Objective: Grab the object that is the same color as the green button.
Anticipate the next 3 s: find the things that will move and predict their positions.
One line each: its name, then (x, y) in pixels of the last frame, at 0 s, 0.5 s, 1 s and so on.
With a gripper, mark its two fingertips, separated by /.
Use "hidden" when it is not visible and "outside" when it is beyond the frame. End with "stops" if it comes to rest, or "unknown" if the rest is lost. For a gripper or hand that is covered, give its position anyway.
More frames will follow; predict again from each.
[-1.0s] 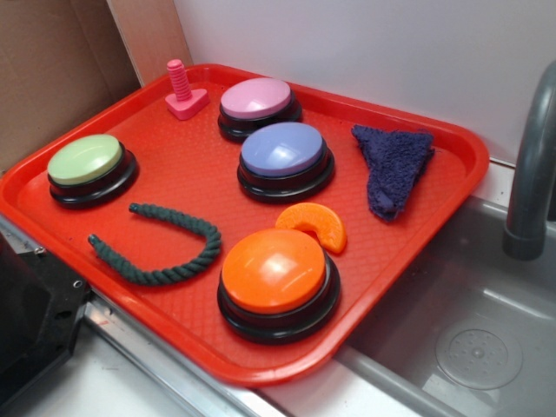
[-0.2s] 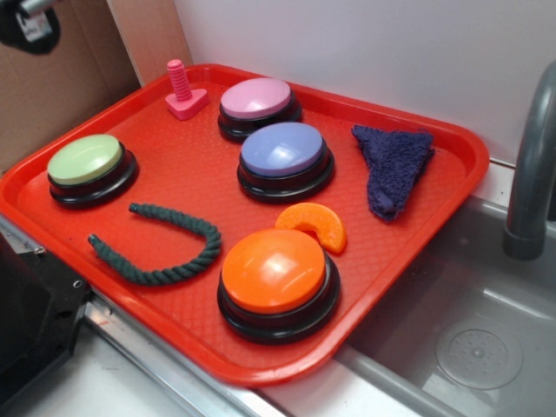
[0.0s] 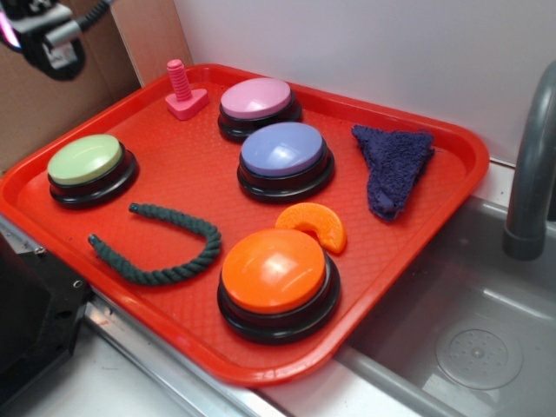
black robot gripper: (66, 76)/(17, 49) (115, 138)/(119, 101) (109, 201)/(154, 147) (116, 240)/(160, 192) (129, 250)/(162, 211) (142, 249)/(157, 223) (129, 255)/(141, 232)

